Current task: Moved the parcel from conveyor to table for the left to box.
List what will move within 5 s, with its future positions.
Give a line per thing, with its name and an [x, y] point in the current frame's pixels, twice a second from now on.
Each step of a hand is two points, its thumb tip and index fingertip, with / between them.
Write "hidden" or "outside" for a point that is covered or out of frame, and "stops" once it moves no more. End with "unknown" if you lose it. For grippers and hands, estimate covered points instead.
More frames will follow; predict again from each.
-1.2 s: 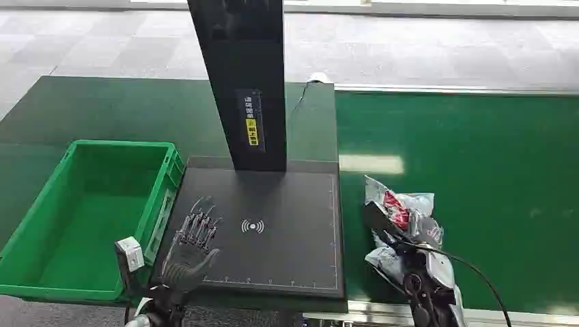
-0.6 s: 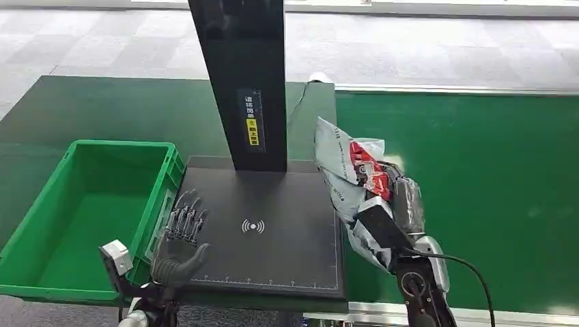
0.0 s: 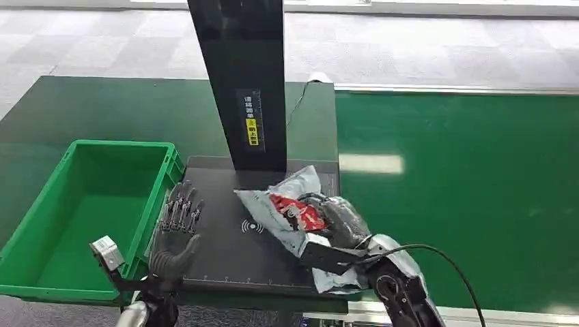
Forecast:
grey plastic parcel with red print: [303, 226] [275, 231] [273, 231] [258, 224] [263, 227] [266, 262] [266, 266] [267, 269] [261, 262] [236, 239] [212, 216]
left robot hand: [198, 236]/[201, 201] [189, 228]/[192, 194] [188, 226]/[192, 192] [183, 219]/[188, 187] [195, 221]/[197, 188] [211, 231]/[201, 194] [227, 239]/[221, 201] [246, 251]/[257, 211] [241, 245]/[254, 214] [209, 225]/[210, 199] [176, 205]/[166, 184]
right robot hand: [299, 229]/[298, 201] [273, 239]/[264, 213] [271, 239]/[261, 213] [257, 224]/[238, 172] [268, 208]/[285, 139] [306, 176]/[355, 113] [313, 181]/[362, 117] [320, 191]/[364, 129] [330, 196]/[378, 138] [339, 200]/[389, 144] [347, 204]/[399, 150]

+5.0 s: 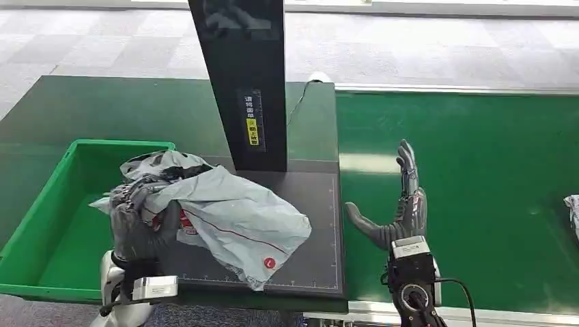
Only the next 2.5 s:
grey plastic parcel with red print: [210, 215] [144, 198] [94, 189] [80, 194] [105, 206] [83, 233]
white plastic parcel with red print: [575, 217] [573, 221] [570, 224] [566, 226] [565, 229] [564, 231]
left robot hand: [174, 204]/[163, 183] [104, 202]/[88, 178] [50, 203]/[33, 180] [39, 204]/[24, 186] [87, 206]/[88, 176] [88, 252]/[133, 196]
right robot hand: [347, 204]/[400, 151] [346, 208]/[399, 153] [345, 209]/[399, 154] [347, 208]/[401, 155] [358, 211]/[405, 161] [378, 210]/[410, 167]

